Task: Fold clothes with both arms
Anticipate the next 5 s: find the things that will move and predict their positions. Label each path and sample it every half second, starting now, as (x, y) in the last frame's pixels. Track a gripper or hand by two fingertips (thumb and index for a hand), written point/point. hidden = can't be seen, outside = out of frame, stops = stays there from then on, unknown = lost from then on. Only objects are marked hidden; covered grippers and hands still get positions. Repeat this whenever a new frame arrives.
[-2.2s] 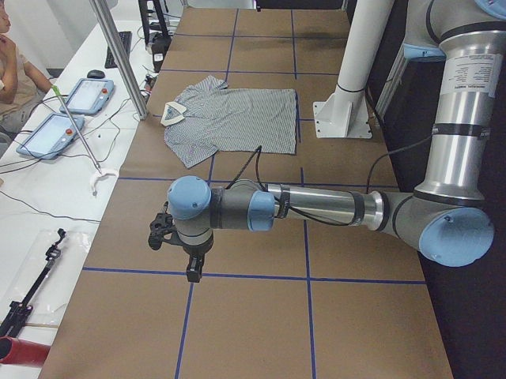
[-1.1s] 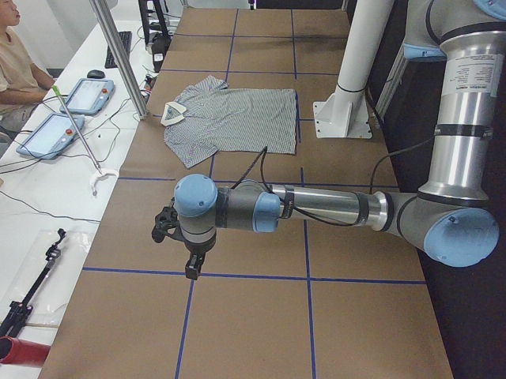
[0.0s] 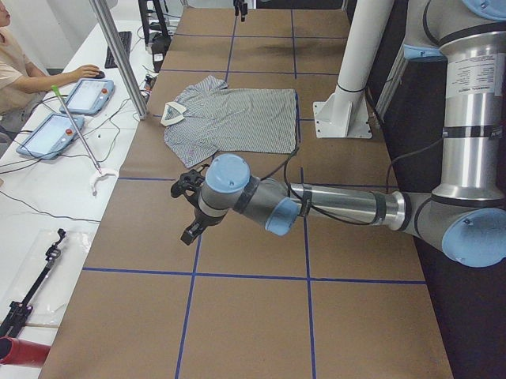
robot's left gripper: (190, 240)/(211, 220) (188, 238)/(207, 216) (188, 196)/(201, 175) (191, 181)/(201, 161) stops
robot's right gripper: (243, 25)/(238, 20) (227, 51)/(225, 46) (216, 69)/(218, 63) (212, 75)/(215, 69) (211, 78)/(214, 73) (212, 79)/(213, 75) (212, 77)/(212, 77) (208, 78)/(208, 78) (203, 93)/(203, 93) (196, 97)/(196, 97) (193, 95)/(197, 91)

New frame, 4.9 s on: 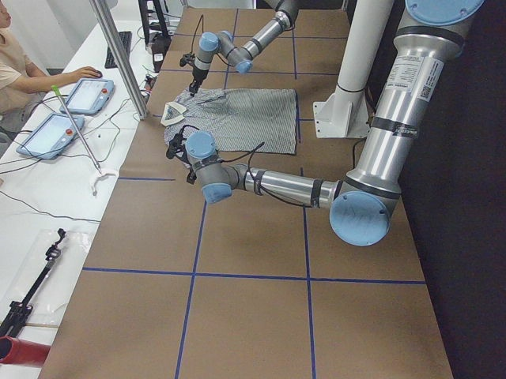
robot's left gripper: (194, 177)/(203, 157) (187, 180)/(195, 159) (179, 181)/(188, 160) (185, 159)/(190, 140) (191, 162)/(193, 146) (186, 172)/(188, 158) (188, 172)/(190, 160) (189, 166)/(189, 164) (187, 153)/(187, 153) (190, 133)/(190, 132) (192, 133)/(192, 133)
robot's right gripper: (193, 97)/(196, 93) (195, 89)/(201, 83) (193, 83)/(198, 76) (192, 69)/(195, 62) (193, 55)/(195, 48) (194, 55)/(196, 48) stops

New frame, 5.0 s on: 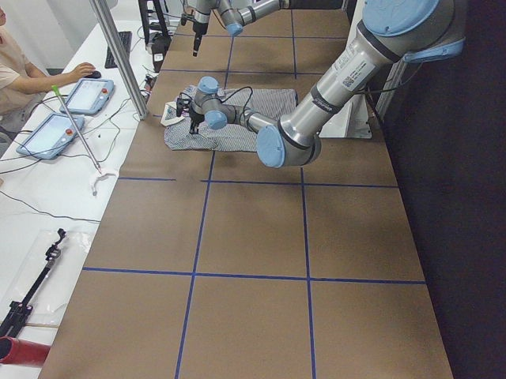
human hand on the left: (87, 74)/(95, 71) (64, 63)/(70, 61) (50, 61)/(55, 61) (43, 67)/(49, 70) (44, 72)/(50, 74) (51, 75)/(57, 75) (51, 69)/(57, 71) (51, 63)/(57, 67) stops
human hand on the right: outside (51, 72)/(57, 74) (48, 70)/(54, 73) (42, 67)/(48, 71) (45, 67)/(51, 71) (54, 70)/(59, 72) (53, 64)/(57, 68) (52, 58)/(56, 64) stops
robot's left gripper: (192, 133)/(192, 133) (193, 129)/(193, 125) (207, 128)/(208, 114) (218, 125)/(220, 111) (227, 122)/(231, 107) (230, 121)/(234, 107) (229, 121)/(234, 106) (229, 121)/(234, 107) (230, 124)/(234, 109) (236, 120)/(240, 106) (256, 135)/(257, 120)
robot's right gripper: (196, 58)/(197, 51) (200, 67)/(202, 61) (227, 82)/(231, 78) (255, 75)/(262, 72) (270, 79)/(279, 75) (279, 85)/(288, 80) (288, 92)/(296, 86) (291, 94)/(297, 90) (292, 92)/(292, 92) stops

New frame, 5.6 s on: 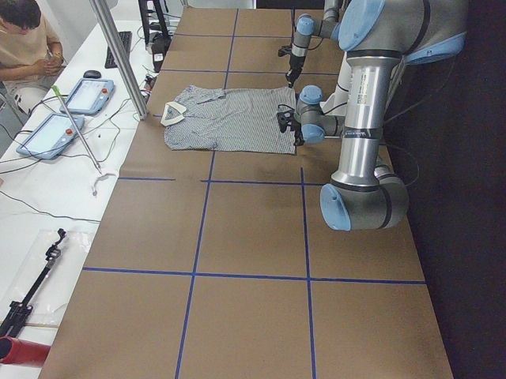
striped polo shirt: (230, 120) (230, 120) (230, 120) (230, 120) (232, 119) (238, 117) (245, 115) (234, 117) (223, 119) (217, 119) (215, 118)
robot's left gripper: (295, 145)/(291, 132) (300, 148)/(296, 136) (298, 153)/(294, 141) (297, 156)/(293, 145) (291, 151)/(290, 151) (298, 137)/(298, 136) (311, 126)/(311, 126) (278, 123)/(278, 123) (220, 139)/(220, 139) (195, 146)/(195, 146) (192, 147)/(191, 146)
robot's right gripper: (290, 89)/(291, 89) (290, 89)/(291, 89) (290, 89)/(290, 88) (290, 88)/(290, 88) (289, 88)/(289, 88) (294, 84)/(294, 84) (302, 71)/(302, 71) (273, 75)/(273, 75) (233, 80)/(233, 80) (209, 77)/(209, 77) (206, 79)/(206, 79)

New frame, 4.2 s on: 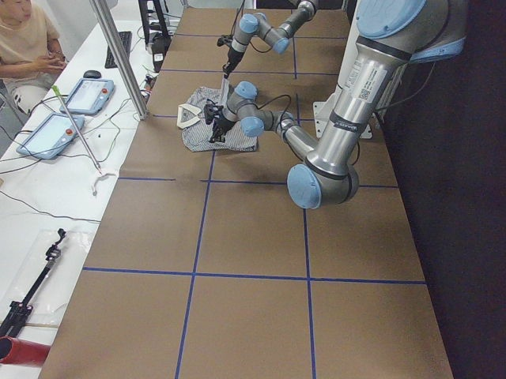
robot's left gripper: (207, 144)/(207, 144) (194, 146)/(194, 146) (191, 147)/(191, 146) (190, 147)/(190, 147) (190, 147)/(190, 146) (190, 145)/(189, 141) (191, 144)/(191, 138) (192, 149)/(192, 142) stops
robot's right gripper: (222, 79)/(222, 79) (207, 77)/(207, 77) (206, 80)/(206, 80) (206, 81)/(206, 81) (205, 82)/(206, 81) (203, 82)/(205, 80) (216, 80)/(221, 77) (237, 89)/(242, 85) (240, 90)/(245, 86) stops

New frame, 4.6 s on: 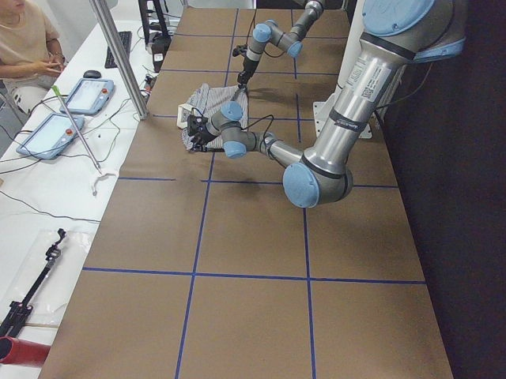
striped polo shirt: (215, 118) (227, 113) (238, 109) (249, 104) (259, 104) (269, 104) (276, 104) (276, 104) (276, 104) (275, 104) (270, 108)
robot's left gripper: (193, 150)/(192, 143) (193, 150)/(192, 143) (193, 150)/(192, 142) (193, 145)/(193, 137) (213, 122)/(212, 114) (243, 126)/(241, 116) (259, 134)/(255, 124) (267, 137)/(263, 128) (270, 139)/(266, 130) (269, 141)/(265, 134) (259, 139)/(259, 139)
robot's right gripper: (240, 89)/(245, 85) (243, 89)/(244, 88) (258, 83)/(259, 83) (300, 80)/(300, 79) (319, 79)/(321, 77) (284, 65)/(291, 62) (259, 56)/(266, 54) (255, 56)/(262, 54) stops

